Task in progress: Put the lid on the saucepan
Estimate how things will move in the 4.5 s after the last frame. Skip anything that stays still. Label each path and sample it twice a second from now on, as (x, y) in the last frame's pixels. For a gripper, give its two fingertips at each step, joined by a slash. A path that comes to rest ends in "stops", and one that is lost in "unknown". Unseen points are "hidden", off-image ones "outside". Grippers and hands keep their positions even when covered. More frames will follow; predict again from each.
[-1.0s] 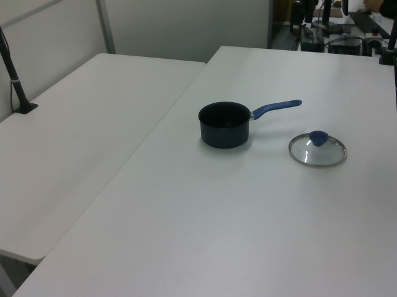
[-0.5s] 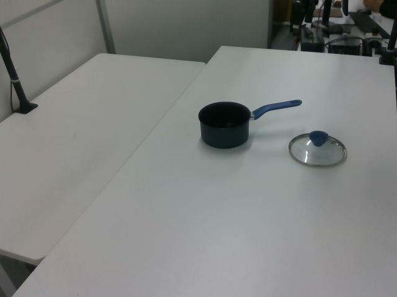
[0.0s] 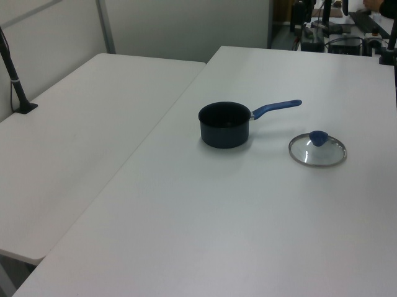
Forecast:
glass lid with blue knob: (318, 149) (318, 149) (318, 149) (318, 150) (318, 147) (299, 117) (256, 88) (227, 97) (223, 111) (224, 114)
gripper: (308, 22)/(298, 35) (315, 47)/(321, 59) (324, 108)/(324, 124) (316, 135)/(314, 151) (323, 138)/(321, 149) (310, 111)/(307, 122) (269, 71)/(257, 77) (236, 93)/(220, 96) (235, 103)/(218, 106) (239, 86)/(215, 89)

